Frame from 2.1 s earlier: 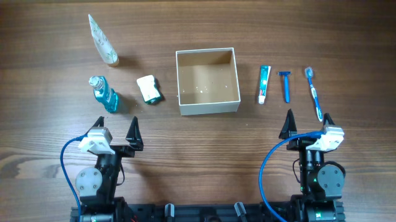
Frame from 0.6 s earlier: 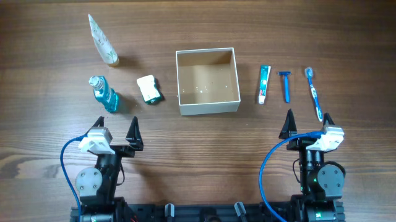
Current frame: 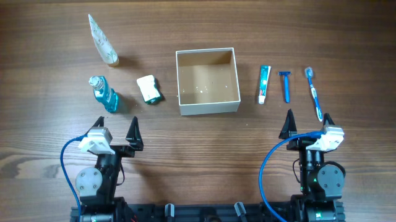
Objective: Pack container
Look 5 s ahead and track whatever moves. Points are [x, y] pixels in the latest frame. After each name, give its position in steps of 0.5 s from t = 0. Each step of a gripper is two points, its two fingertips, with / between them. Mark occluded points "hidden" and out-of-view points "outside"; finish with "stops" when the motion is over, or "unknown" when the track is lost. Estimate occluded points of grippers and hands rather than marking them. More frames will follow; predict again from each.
robot's left gripper: [103, 117]/[134, 117] [103, 117]/[134, 117] [103, 111]/[135, 114] [82, 95]/[125, 102] [74, 51]/[114, 51] [64, 22]/[98, 15] [75, 17]/[106, 11] [87, 29]/[117, 24] [88, 34]/[117, 29] [98, 34]/[108, 33] [101, 34]/[102, 34]

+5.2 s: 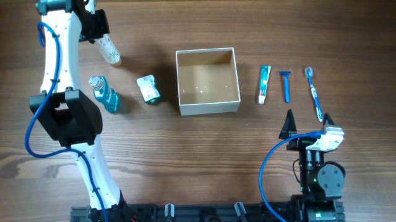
white patterned lotion tube: [105, 43] [131, 24] [178, 37] [195, 55] [192, 57] [192, 59] [189, 55] stops
robot's left gripper: [101, 34]/[102, 33] outside [184, 32]/[185, 32] [191, 45]/[192, 46] [193, 44]/[194, 45] [190, 48]/[191, 48] [187, 46]/[190, 46] [185, 45]/[191, 45] [181, 44]/[195, 44] [139, 12]/[163, 9] [70, 59]/[104, 50]

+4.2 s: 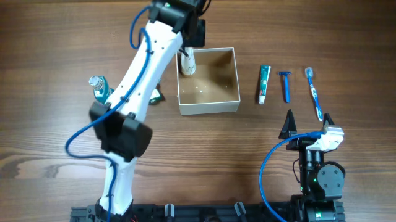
blue mouthwash bottle: [105, 94] [105, 94] [105, 94] [105, 94] [105, 94] [104, 94] [104, 96] [103, 94] [105, 76] [139, 67] [157, 73]
robot's left gripper: [179, 35]/[195, 36] [86, 33]/[115, 27] [71, 76]/[108, 66] [69, 86]/[103, 77] [78, 81]/[110, 77] [87, 89]/[114, 84] [96, 88]/[106, 86] [98, 91]/[106, 90] [87, 63]/[96, 61] [142, 63]/[151, 64] [180, 70]/[189, 71]

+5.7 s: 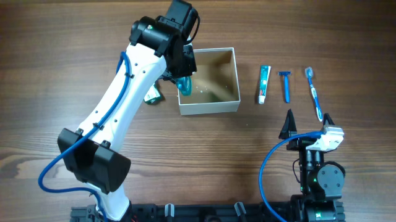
blue mouthwash bottle: [183, 80] [183, 84] [185, 88] [187, 87] [189, 86] [190, 86] stops
robot's left gripper: [176, 72]/[184, 71] [177, 75]/[185, 73] [174, 76]/[188, 72] [174, 75]/[188, 71] [175, 73]/[189, 69] [173, 58]/[189, 53] [131, 65]/[150, 57] [121, 77]/[142, 66] [134, 87]/[158, 76] [138, 96]/[159, 88] [146, 92]/[153, 89]

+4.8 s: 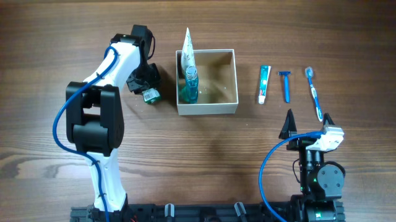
green and white soap packet: [149, 89] [143, 80] [139, 45] [189, 20] [212, 46] [214, 75] [213, 78] stops
robot's left gripper: [145, 93]/[154, 90] [138, 87]/[145, 84] [124, 38]/[132, 34] [195, 26]/[205, 26] [218, 51]/[228, 53] [207, 51]/[220, 53] [202, 40]/[223, 44] [108, 6]/[153, 4] [32, 66]/[69, 48] [36, 71]/[69, 53] [36, 71]/[70, 53]
robot's right gripper: [291, 111]/[324, 114] [291, 111]/[324, 114] [291, 111]/[324, 114] [291, 111]/[324, 114] [291, 111]/[324, 114] [291, 111]/[324, 114] [291, 111]/[324, 114] [291, 111]/[324, 114] [291, 111]/[324, 114] [291, 111]/[324, 114] [309, 105]/[348, 108]

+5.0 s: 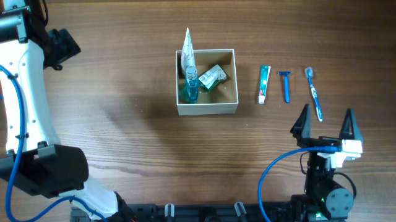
small teal toothpaste tube: [264, 84] [264, 84] [264, 84] [264, 84] [264, 84] [264, 84] [264, 84] [264, 84] [264, 84] [265, 72] [254, 41]
robot's right gripper: [309, 105]/[348, 108] [339, 120]/[391, 116] [293, 45]/[334, 38] [258, 72]/[285, 77] [254, 80]/[281, 87] [253, 73]/[280, 77] [250, 81]/[276, 84] [253, 87]/[280, 90] [260, 87]/[272, 88] [264, 73]/[265, 73] [250, 46]/[252, 47]

